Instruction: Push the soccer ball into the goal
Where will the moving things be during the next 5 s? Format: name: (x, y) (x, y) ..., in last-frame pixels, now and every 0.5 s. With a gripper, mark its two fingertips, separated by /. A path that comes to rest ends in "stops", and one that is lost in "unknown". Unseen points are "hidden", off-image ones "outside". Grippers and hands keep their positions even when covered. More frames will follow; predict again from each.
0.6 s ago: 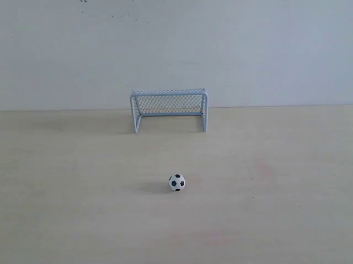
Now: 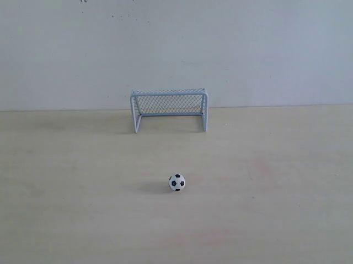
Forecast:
black and white soccer ball: (177, 183) (177, 183) (177, 183) (177, 183) (177, 183) (177, 183) (177, 183) (177, 183) (177, 183) (177, 183) (174, 164)
robot's right gripper: outside outside outside outside outside (252, 109)/(258, 107) (198, 183)/(198, 183) (186, 192)/(186, 192) (182, 204)/(182, 204) (181, 211)/(181, 211) (178, 195)/(178, 194)

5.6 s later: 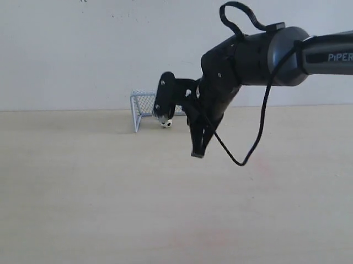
black and white soccer ball: (166, 122) (161, 127) (151, 130) (139, 133) (126, 135) (111, 137) (95, 141) (76, 148) (53, 157) (24, 170) (4, 185)
robot's right gripper: (196, 130)/(196, 130) (223, 200)/(223, 199) (205, 207)/(205, 207) (204, 206)/(204, 206) (197, 170)/(197, 170) (258, 139)/(259, 139) outside outside outside outside outside

